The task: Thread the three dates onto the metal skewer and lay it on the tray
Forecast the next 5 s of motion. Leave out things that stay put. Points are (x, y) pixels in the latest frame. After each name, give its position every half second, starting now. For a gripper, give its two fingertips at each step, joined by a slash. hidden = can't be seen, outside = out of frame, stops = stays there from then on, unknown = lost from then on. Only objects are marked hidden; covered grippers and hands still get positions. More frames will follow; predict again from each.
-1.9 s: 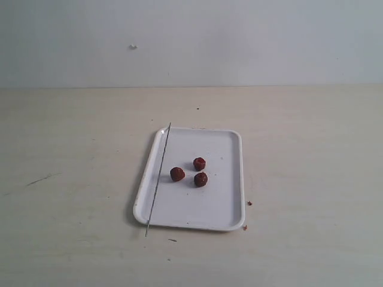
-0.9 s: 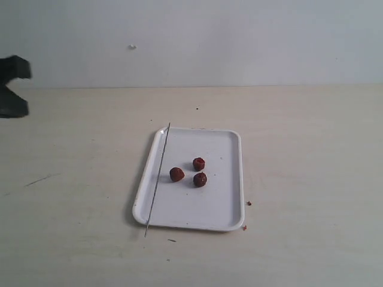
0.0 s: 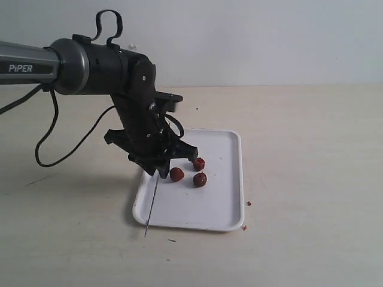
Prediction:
thin metal skewer: (158, 179) (158, 179) (158, 179) (157, 179) (152, 148) (127, 146) (91, 177) (75, 189) (73, 188) (71, 188) (68, 191)
robot's left gripper: (152, 174)/(166, 176) (149, 188)/(165, 191) (148, 194)/(165, 198) (148, 197)/(163, 199) (150, 190)/(151, 190) (84, 145)/(86, 146) (16, 210)/(16, 212) (14, 200)/(14, 202) (40, 187)/(40, 189) (29, 201)/(29, 202) (20, 210)/(20, 211)
robot's right gripper: outside outside outside outside outside outside outside outside (345, 44)/(346, 43) (217, 125)/(217, 124) (184, 167)/(177, 143)

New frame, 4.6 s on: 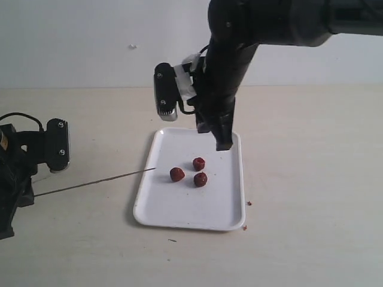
thin metal skewer: (71, 188) (67, 192) (64, 196) (63, 195) (59, 190) (54, 186) (72, 194) (93, 187) (96, 181) (104, 177) (111, 169)
robot's left gripper: (28, 202)/(28, 204) (19, 210)/(19, 212) (19, 210)/(19, 212) (19, 210)/(19, 211) (29, 203)/(29, 204) (41, 207)/(42, 207) (65, 214)/(66, 214) (86, 208)/(88, 208) (92, 200)/(93, 200) (97, 197)/(98, 197) (105, 189)/(106, 189)
robot's right gripper: (202, 132)/(201, 124) (185, 176)/(178, 153) (186, 186)/(178, 163) (184, 182)/(180, 170) (178, 170)/(178, 159) (153, 129)/(166, 126) (140, 107)/(153, 109) (135, 100)/(148, 103) stops

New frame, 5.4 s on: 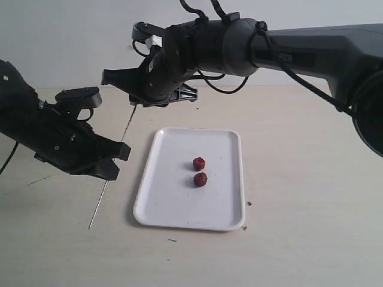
thin metal skewer: (118, 153) (122, 143) (127, 133) (131, 123) (111, 142) (96, 151) (97, 151) (97, 151) (98, 151) (100, 154) (115, 150)
dark red date: hidden hidden hidden (143, 107) (130, 127) (119, 138) (119, 138) (120, 138) (120, 138) (123, 140) (138, 138)
dark red date: (199, 164) (199, 164) (199, 164) (199, 164) (199, 164) (199, 164) (199, 164) (199, 164) (198, 164) (201, 142) (207, 104)
robot's left gripper: (112, 174)/(113, 174) (122, 144)/(123, 143) (119, 128)/(121, 128) (122, 139)/(123, 139) (91, 159)/(92, 160) (86, 164)/(87, 165) (86, 164)/(87, 165) (87, 164)/(88, 164) (88, 164)/(89, 164) (89, 167)/(90, 167) (101, 164)/(102, 165)
robot's right gripper: (135, 100)/(148, 102) (135, 100)/(148, 102) (125, 101)/(147, 105) (129, 91)/(170, 99) (213, 99)/(248, 84) (188, 149)/(211, 124) (183, 172)/(211, 157) (182, 167)/(206, 155) (191, 170)/(203, 164) (195, 151)/(202, 149) (203, 98)/(208, 100)

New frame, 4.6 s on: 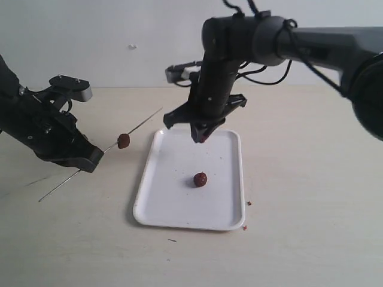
thin metal skewer: (101, 155) (119, 149) (137, 144) (144, 120) (145, 109) (145, 110) (147, 109) (149, 109) (151, 109) (152, 108) (156, 103)
dark red date: (123, 141) (142, 138) (158, 136) (161, 113) (160, 103) (160, 104) (163, 103) (165, 103) (166, 103) (166, 102) (170, 95)
dark red date: (202, 136) (209, 96) (225, 83) (230, 74) (230, 65) (228, 58) (226, 59) (224, 61) (224, 62) (217, 63) (203, 65)
robot's left gripper: (91, 167)/(92, 167) (105, 162)/(106, 163) (118, 159)/(119, 160) (124, 136)/(125, 137) (121, 125)/(121, 126) (122, 127)/(123, 128) (126, 126)/(127, 127) (128, 127)/(129, 128) (129, 127)/(130, 128) (130, 126)/(131, 127) (136, 122)/(137, 123)
robot's right gripper: (197, 136)/(204, 134) (204, 95)/(209, 97) (220, 81)/(224, 83) (227, 69)/(231, 72) (220, 56)/(223, 60) (225, 58)/(228, 62) (223, 60)/(228, 64) (219, 57)/(224, 62) (218, 58)/(222, 62) (210, 60)/(214, 63) (195, 63)/(199, 67)

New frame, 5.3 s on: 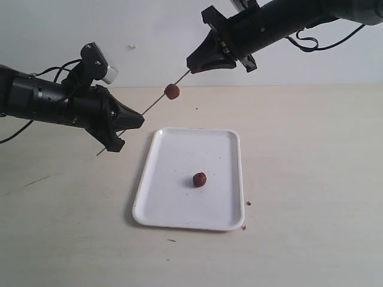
thin metal skewer: (158, 100) (160, 99) (167, 87) (146, 97) (124, 107) (103, 118) (103, 117) (103, 116) (103, 115) (108, 113) (119, 108)
dark red date: (172, 91) (174, 91) (173, 82) (154, 91) (135, 101) (117, 110) (117, 109) (116, 108) (116, 108) (120, 107) (131, 104)
dark red date: (194, 67) (188, 75) hidden hidden hidden (136, 91) (136, 90) (136, 89) (136, 89) (142, 88) (156, 86)
dark red date: (200, 179) (200, 179) (200, 179) (200, 179) (200, 179) (200, 179) hidden hidden (200, 183) (208, 165) (227, 111)
robot's left gripper: (139, 120)/(139, 121) (141, 118)/(141, 119) (145, 110)/(145, 111) (138, 109)/(139, 110) (116, 131)/(117, 131) (93, 133)/(94, 133) (92, 132)/(93, 133) (92, 131)/(93, 132) (92, 131)/(93, 131) (92, 131)/(93, 131) (98, 125)/(99, 126)
robot's right gripper: (188, 65)/(192, 69) (181, 72)/(186, 76) (175, 78)/(197, 92) (198, 76)/(221, 83) (205, 101)/(229, 94) (204, 178)/(223, 159) (196, 195)/(215, 177) (189, 189)/(208, 175) (192, 188)/(202, 181) (200, 186)/(209, 180) (213, 104)/(220, 109)

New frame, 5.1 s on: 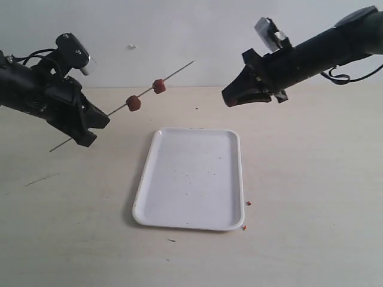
thin metal skewer: (121, 106) (150, 121) (160, 123) (162, 123) (164, 123) (163, 122) (163, 121) (163, 119) (167, 112) (170, 106) (173, 100)
dark red date: (133, 103) (158, 121) (167, 123) (169, 123) (171, 123) (170, 122) (170, 121) (170, 119) (169, 115) (169, 111) (169, 108)
dark red date: (159, 86) (185, 108) (193, 110) (196, 109) (197, 109) (197, 108) (197, 107) (195, 106) (191, 102) (187, 99) (184, 96)
dark red date: (230, 100) (247, 94) (247, 92) (241, 91) (234, 90) (230, 91) (225, 92) (220, 93) (210, 90) (201, 87) (194, 84)
robot's left gripper: (104, 121)/(105, 122) (130, 140)/(130, 141) (135, 134)/(135, 135) (138, 135)/(139, 136) (140, 136)/(141, 137) (144, 135)/(144, 136) (145, 132)/(145, 133) (142, 130)/(143, 131) (148, 126)/(148, 127) (155, 117)/(156, 118) (154, 115)/(155, 116)
robot's right gripper: (227, 95)/(233, 101) (242, 89)/(248, 95) (241, 87)/(248, 94) (239, 81)/(245, 89) (227, 85)/(233, 92) (227, 89)/(233, 97) (220, 91)/(226, 97) (210, 91)/(216, 97) (189, 93)/(196, 99) (175, 98)/(191, 112) (212, 68)/(226, 84)

